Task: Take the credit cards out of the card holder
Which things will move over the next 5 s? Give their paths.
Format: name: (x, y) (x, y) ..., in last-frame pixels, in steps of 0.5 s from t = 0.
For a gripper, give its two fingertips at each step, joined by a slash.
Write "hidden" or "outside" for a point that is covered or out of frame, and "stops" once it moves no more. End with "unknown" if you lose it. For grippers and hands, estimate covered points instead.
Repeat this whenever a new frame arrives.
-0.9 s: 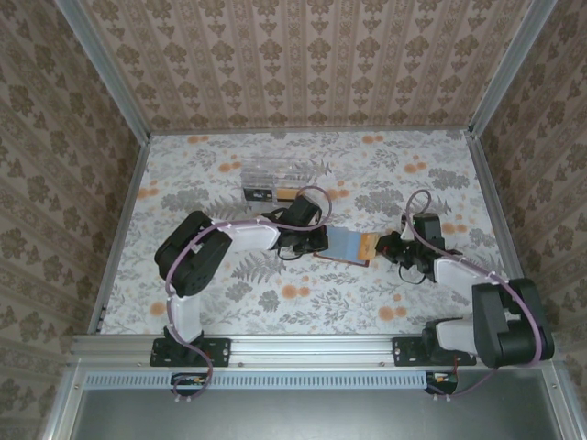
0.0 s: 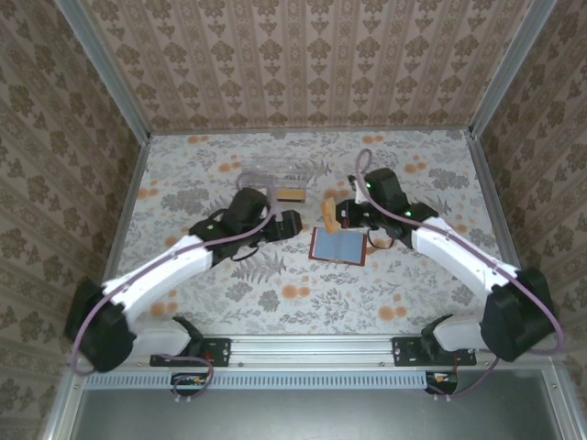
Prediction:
robot's left gripper: (267, 229)/(296, 223) (202, 241)/(232, 230) (196, 252)/(226, 241) (193, 255)/(224, 244) stops
robot's right gripper: (336, 213)/(336, 213) (289, 196)/(290, 196) (282, 202)/(282, 202) (286, 196)/(286, 196) (289, 197)/(289, 196) (291, 195)/(291, 195) (290, 191)/(290, 190) stops

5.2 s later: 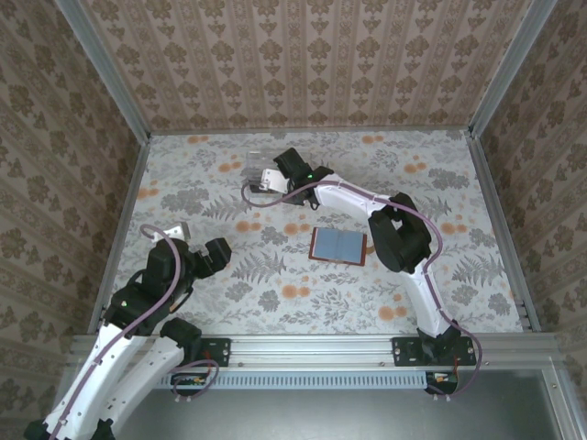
robot's left gripper: (192, 257)/(222, 245) (192, 257)/(222, 245) (192, 258)/(222, 245) (192, 258)/(222, 245) (191, 258)/(222, 245) (193, 258)/(223, 246) (199, 257)/(230, 246) (193, 250)/(225, 238) (164, 220)/(198, 208) (158, 224)/(189, 216) (172, 211)/(204, 208)
robot's right gripper: (291, 186)/(292, 186) (297, 185)/(297, 185) (297, 188)/(298, 184) (298, 183)/(300, 175) (299, 181)/(302, 174) (300, 179)/(303, 171) (326, 163)/(344, 153) (375, 209)/(411, 208) (409, 205)/(444, 213) (403, 198)/(436, 203) (399, 202)/(431, 205)

